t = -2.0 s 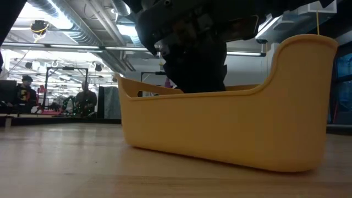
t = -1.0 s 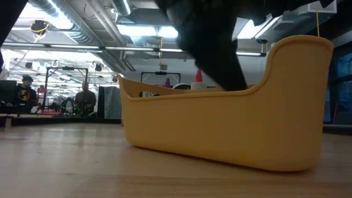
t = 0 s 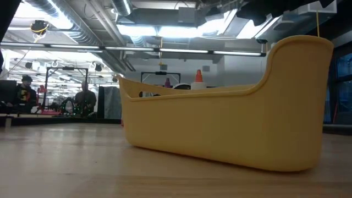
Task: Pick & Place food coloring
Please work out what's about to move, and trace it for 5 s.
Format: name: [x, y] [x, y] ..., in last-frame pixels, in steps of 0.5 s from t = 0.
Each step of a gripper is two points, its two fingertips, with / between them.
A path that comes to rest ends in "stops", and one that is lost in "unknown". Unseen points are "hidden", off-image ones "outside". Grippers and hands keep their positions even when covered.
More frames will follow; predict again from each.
purple food coloring bottle: [168, 102] [168, 102] [168, 102] [168, 102] [168, 102] [168, 102] [168, 102] [168, 102] hidden hidden [172, 43]
robot's left gripper: outside outside outside [149, 47]/[146, 44] [166, 58]/[164, 54] [165, 80]/[164, 76] [170, 91]/[169, 89] [171, 103]/[170, 102] [172, 103]/[172, 102] [174, 97]/[174, 96] [180, 53]/[181, 49]

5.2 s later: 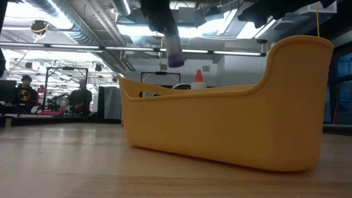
purple food coloring bottle: [172, 43] [162, 26] [163, 3] hidden hidden [182, 56] [178, 81] [182, 87] [183, 93] [183, 98] [184, 101]
robot's left gripper: [176, 39]/[177, 33] [165, 31]/[162, 24] outside outside outside [193, 54]/[191, 47] [186, 83]/[183, 81] [192, 83]/[188, 81] [192, 94]/[189, 94] [193, 94]/[189, 93] [188, 49]/[184, 41]

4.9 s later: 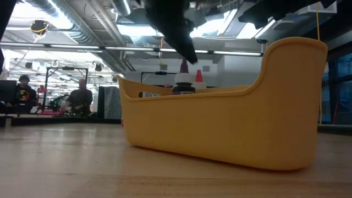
robot's left gripper: [198, 63]/[195, 57] [142, 7]/outside outside outside outside outside outside outside outside outside outside

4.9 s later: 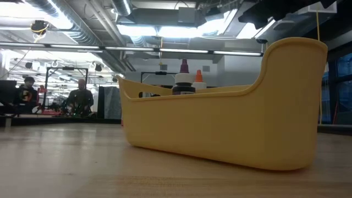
yellow food coloring bottle: hidden hidden hidden hidden hidden [158, 89] [158, 92] [158, 96] [159, 98] stops
yellow plastic basket: [223, 112] [223, 112] [223, 112] [223, 112] [223, 112] [223, 112] [220, 112] [215, 112] stops
robot's left gripper: outside outside outside outside [170, 34]/[170, 23] [168, 72]/[168, 67] [167, 94]/[167, 93] [163, 97]/[162, 97] [173, 65]/[174, 61] [182, 12]/[185, 9] [152, 36]/[150, 37]

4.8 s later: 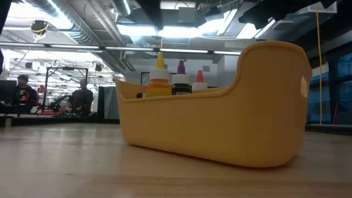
pink food coloring bottle: hidden hidden hidden hidden hidden hidden hidden hidden [136, 49] [137, 23] [140, 9]
robot's left gripper: [162, 28]/[163, 28] [134, 44]/[133, 45] [126, 56]/[125, 56] [128, 80]/[129, 81] [128, 96]/[129, 96] [128, 106]/[128, 106] [130, 106]/[130, 106] [131, 97]/[131, 97] [139, 44]/[138, 41] [139, 24]/[136, 19] outside

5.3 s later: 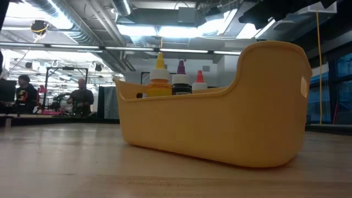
purple food coloring bottle: [181, 101] [181, 101] [181, 101] [179, 101] [177, 101] [175, 101] stops
pink food coloring bottle: hidden hidden [135, 41] [135, 58] [133, 79] [131, 94] [134, 96] stops
yellow plastic basket: [215, 112] [215, 112] [215, 112] [212, 112] [209, 112] [202, 111] stops
robot's left gripper: outside outside [151, 28]/[143, 18] [148, 55]/[140, 49] [146, 76]/[138, 73] [145, 88]/[135, 87] [146, 57]/[134, 51] outside outside outside [115, 6]/outside

